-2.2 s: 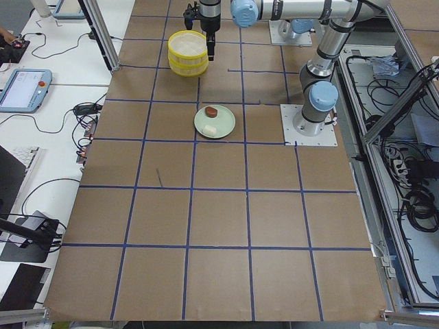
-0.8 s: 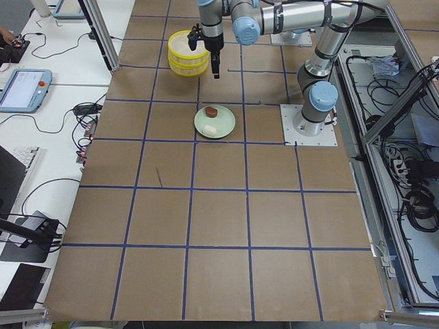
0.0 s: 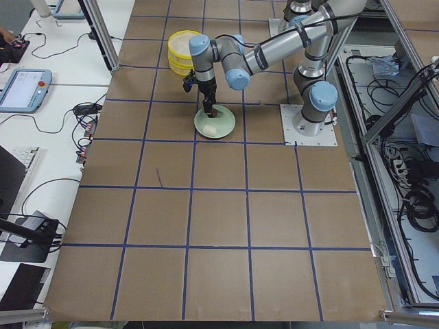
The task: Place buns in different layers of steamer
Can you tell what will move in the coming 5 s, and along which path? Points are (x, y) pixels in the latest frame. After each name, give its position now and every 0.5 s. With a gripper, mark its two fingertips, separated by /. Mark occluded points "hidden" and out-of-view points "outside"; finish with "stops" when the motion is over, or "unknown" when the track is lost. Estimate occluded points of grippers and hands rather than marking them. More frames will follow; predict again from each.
white bun: (210, 130) (210, 130) (210, 130) (208, 128) (203, 123) (197, 109) (189, 77) (184, 59) stops
yellow steamer layer: (188, 48) (188, 48) (188, 48) (188, 47) (189, 44) (189, 37) (188, 21) (187, 12) (188, 12) (188, 12) (184, 18)
robot's left gripper: (212, 116)/(215, 103) (209, 130)/(213, 118) (207, 134)/(211, 122) (207, 135)/(211, 126) (204, 129)/(205, 128) (196, 114)/(197, 113) (188, 81)/(188, 80) (183, 52)/(183, 51) (187, 53)/(187, 48) (186, 59)/(186, 45) (192, 86)/(195, 75)
robot's right gripper: (199, 1)/outside (188, 17)/(188, 8) (184, 33)/(183, 24) (186, 39)/(186, 33) (187, 37)/(187, 36) (188, 26)/(188, 26) (184, 6)/(184, 5) (187, 1)/outside (188, 2)/(188, 1) (189, 1)/(189, 0) (184, 6)/(185, 5)

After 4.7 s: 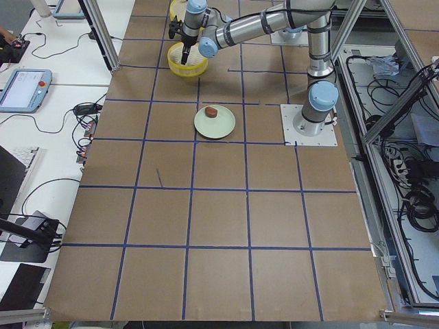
brown bun: (211, 112) (211, 112) (211, 112) (211, 112) (212, 112) (213, 113) (211, 112) (208, 110) (202, 96) (193, 74) (182, 48)
yellow steamer layer: (189, 12) (182, 21) (180, 32) (182, 43) (185, 47) stops
robot's left gripper: (184, 65)/(187, 52) (197, 97)/(200, 85) (208, 120)/(210, 108) (207, 121)/(208, 108) (205, 117)/(206, 103) (208, 117)/(209, 105) (211, 116)/(212, 109) (207, 112)/(207, 110) (200, 98)/(200, 96) (189, 62)/(188, 60) (183, 47)/(182, 45)
robot's right gripper: (188, 2)/(188, 1) (183, 9)/(184, 8) (184, 26)/(184, 25) (187, 35)/(187, 34) (189, 36)/(189, 35) (191, 36)/(191, 35) (190, 37)/(191, 35) (186, 35)/(189, 28) (187, 8)/(192, 0) outside outside

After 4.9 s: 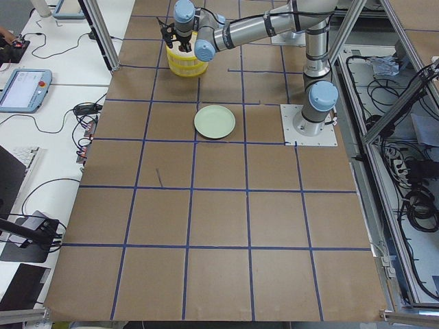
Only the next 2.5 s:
robot's left gripper: (183, 47)/(183, 46) (186, 50)/(179, 38) (183, 57)/(181, 40) (184, 67)/(186, 51) (199, 64)/(200, 49) (209, 61)/(211, 47)

